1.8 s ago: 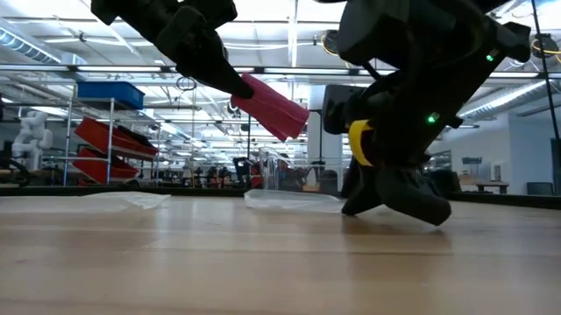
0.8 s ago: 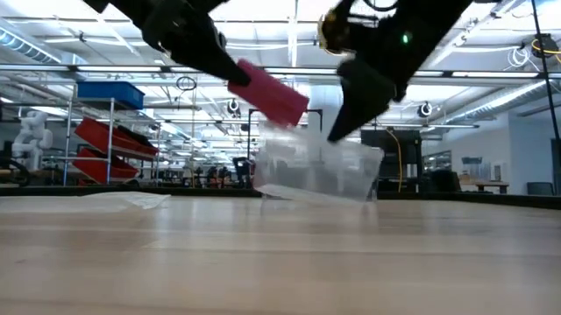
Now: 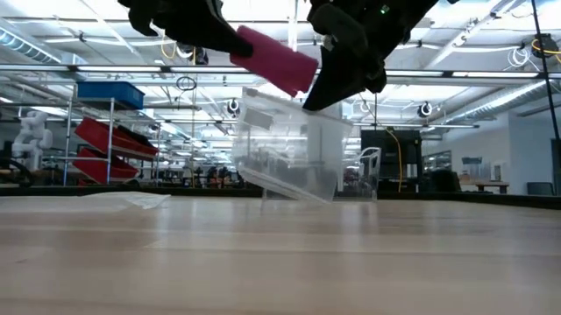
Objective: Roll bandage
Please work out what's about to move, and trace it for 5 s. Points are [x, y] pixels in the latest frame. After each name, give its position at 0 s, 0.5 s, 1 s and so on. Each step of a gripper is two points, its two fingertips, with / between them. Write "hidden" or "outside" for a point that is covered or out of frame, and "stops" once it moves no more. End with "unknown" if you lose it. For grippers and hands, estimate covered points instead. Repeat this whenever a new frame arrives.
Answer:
pink bandage roll: [274, 60] [270, 71] [263, 80] [261, 87] [261, 90] [259, 93] [259, 93] [259, 93] [259, 93] [259, 93] [276, 76]
clear plastic bag: [293, 145] [329, 168] [347, 199] [351, 206] [349, 206] [349, 205] [348, 205] [349, 204] [344, 200] [357, 190] [337, 165]
robot's left gripper: [251, 54]/[251, 54] [247, 66]/[246, 66] [242, 75]/[241, 75] [243, 79]/[243, 79] [242, 83]/[241, 83] [239, 85]/[239, 86] [239, 85]/[239, 86] [239, 85]/[239, 86] [240, 85]/[239, 86] [240, 85]/[239, 86] [251, 67]/[250, 68]
robot's right gripper: [307, 111]/[307, 111] [310, 83]/[310, 83] [341, 114]/[341, 114] [351, 179]/[349, 171] [344, 213]/[345, 191] [344, 210]/[345, 195] [343, 200]/[344, 186] [354, 205]/[354, 191] [371, 216]/[372, 211] [373, 210]/[373, 210] [343, 143]/[343, 143]

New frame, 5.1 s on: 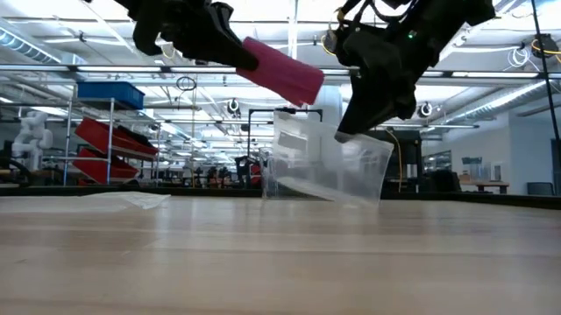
pink bandage roll: [280, 72] [296, 90] [295, 100] [294, 101] [294, 101] [285, 108] [281, 111] [284, 111] [286, 111] [287, 109] [286, 106]
clear plastic bag: [331, 159] [327, 159] [322, 159] [322, 159] [323, 160] [331, 160] [335, 157] [333, 151] [330, 144] [335, 133] [343, 119]
robot's left gripper: [257, 66]/[256, 67] [275, 84]/[274, 85] [269, 94]/[268, 95] [269, 95]/[268, 97] [269, 96]/[268, 97] [266, 98]/[266, 100] [258, 109]/[257, 111] [267, 99]/[267, 100] [266, 103]/[265, 104] stops
robot's right gripper: [339, 140]/[339, 140] [336, 141]/[336, 141] [327, 133]/[327, 133] [327, 133]/[327, 133] [328, 133]/[328, 133] [326, 132]/[326, 132] [312, 110]/[312, 110] [321, 119]/[321, 119] [319, 119]/[319, 119] [314, 113]/[314, 113] [313, 113]/[313, 113]

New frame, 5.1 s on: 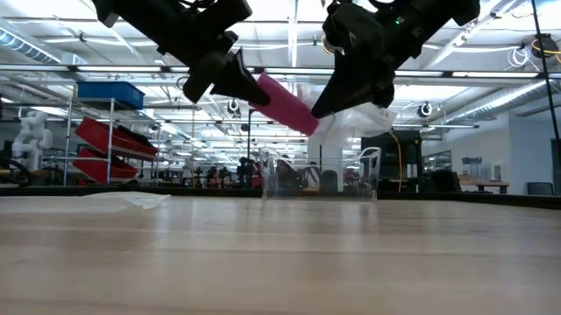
pink bandage roll: [286, 106] [298, 89] [307, 72] [313, 60] [317, 54] [322, 62] [328, 74] [332, 84] [329, 94] [320, 120] [311, 148]
clear plastic bag: [345, 116] [359, 107] [371, 88] [367, 71] [354, 62] [359, 65] [371, 77] [375, 88] [361, 98] [351, 136] [342, 171]
robot's left gripper: [266, 99]/[266, 100] [278, 80]/[278, 80] [286, 67]/[287, 65] [291, 38]/[291, 36] [294, 36]/[295, 33] [304, 66]/[305, 63] [307, 66]/[307, 65] [310, 75]/[310, 75] [303, 92]/[303, 94] [293, 113]/[291, 116] [273, 164]/[270, 168]
robot's right gripper: [314, 114]/[314, 114] [323, 122]/[323, 122] [327, 103]/[327, 103] [334, 70]/[334, 70] [318, 49]/[318, 49] [322, 54]/[322, 54] [337, 79]/[337, 79] [324, 76]/[324, 76] [319, 80]/[319, 81] [327, 83]/[333, 98] [372, 109]/[371, 116]

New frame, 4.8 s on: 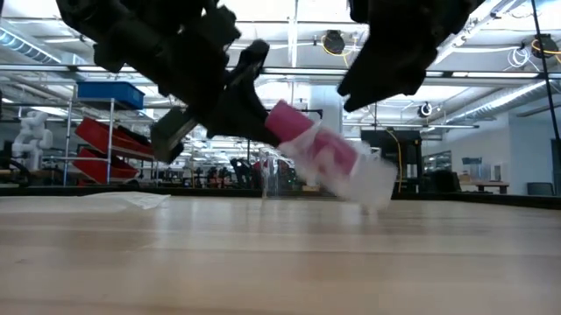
pink bandage roll: [312, 143] [309, 156] [309, 158] [309, 157] [309, 157] [309, 157] [309, 150] [309, 150] [323, 139] [327, 125] [317, 116]
clear plastic bag: [340, 165] [344, 179] [345, 183] [345, 182] [345, 182] [346, 181] [343, 180] [354, 181] [380, 167] [364, 135] [334, 115]
robot's left gripper: [282, 137]/[279, 140] [276, 156]/[273, 160] [277, 151]/[274, 155] [278, 150]/[275, 154] [278, 149]/[274, 153] [280, 151]/[277, 155] [279, 146]/[276, 150] [277, 145]/[274, 150] [297, 118]/[295, 121] [300, 116]/[298, 119] [297, 105]/[295, 109]
robot's right gripper: [339, 93]/[344, 108] [359, 111]/[352, 110] [361, 107]/[351, 119] [349, 131]/[342, 140] [344, 126]/[337, 136] [343, 122]/[336, 134] [349, 129]/[338, 141] [336, 154]/[333, 158] [329, 149]/[329, 149] [293, 96]/[293, 96] [293, 82]/[293, 82]

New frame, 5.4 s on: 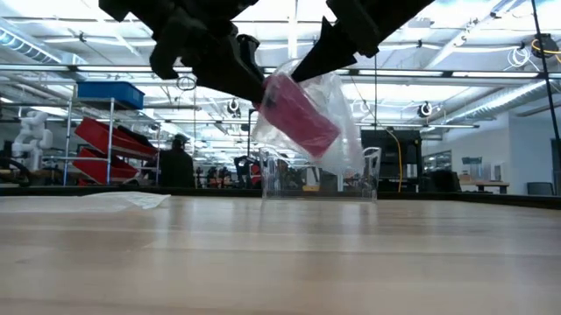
pink bandage roll: [298, 116] [296, 111] [294, 106] [275, 106] [273, 76] [269, 74] [265, 80] [265, 79] [261, 79] [262, 72] [265, 83]
clear plastic bag: [309, 118] [308, 113] [307, 108] [289, 106] [291, 74] [286, 78] [279, 92] [280, 84] [273, 75] [272, 65] [274, 75]
robot's left gripper: [276, 100]/[271, 102] [251, 82]/[241, 86] [264, 100]/[249, 108] [247, 56]/[237, 68] [242, 63]/[235, 72] [249, 67]/[247, 70] [242, 70]/[242, 71] [234, 55]/[234, 55] [236, 40]/[236, 40] [245, 45]/[245, 45] [246, 21]/[247, 21]
robot's right gripper: [295, 77]/[295, 77] [304, 72]/[304, 72] [297, 65]/[297, 65] [302, 59]/[302, 59] [302, 31]/[302, 31] [304, 19]/[304, 19] [304, 39]/[304, 39] [288, 47]/[295, 50] [305, 45]/[307, 48] [306, 50]/[306, 50] [311, 69]/[311, 69]

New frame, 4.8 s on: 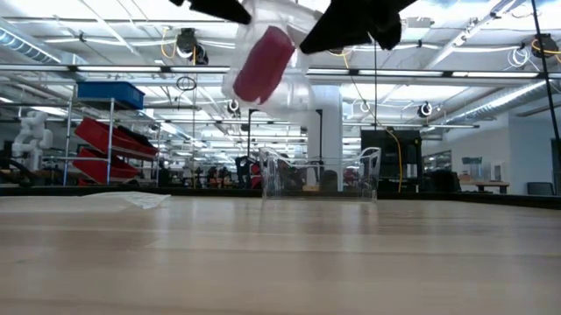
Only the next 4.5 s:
pink bandage roll: [264, 66] [266, 108] [257, 162] [256, 159] [263, 177] [267, 191] stops
clear plastic bag: [273, 60] [276, 99] [259, 157] [256, 149] [270, 173] [280, 191] [282, 194] [280, 194] [276, 194] [270, 193]
robot's left gripper: [249, 20]/[250, 21] [253, 65]/[259, 70] [252, 29]/[255, 23] [265, 54]/[274, 54] [268, 61]/[277, 52] [260, 78]/[267, 77] [259, 84]/[255, 90] [250, 94]/[240, 105] [249, 96]/[234, 104] [248, 95]/[233, 103]
robot's right gripper: [304, 48]/[304, 48] [302, 86]/[302, 86] [283, 98]/[283, 98] [278, 82]/[278, 82] [278, 76]/[278, 76] [304, 95]/[304, 95] [355, 179]/[352, 175] [368, 221]/[357, 188] [359, 216]/[354, 202] [338, 171]/[338, 171]

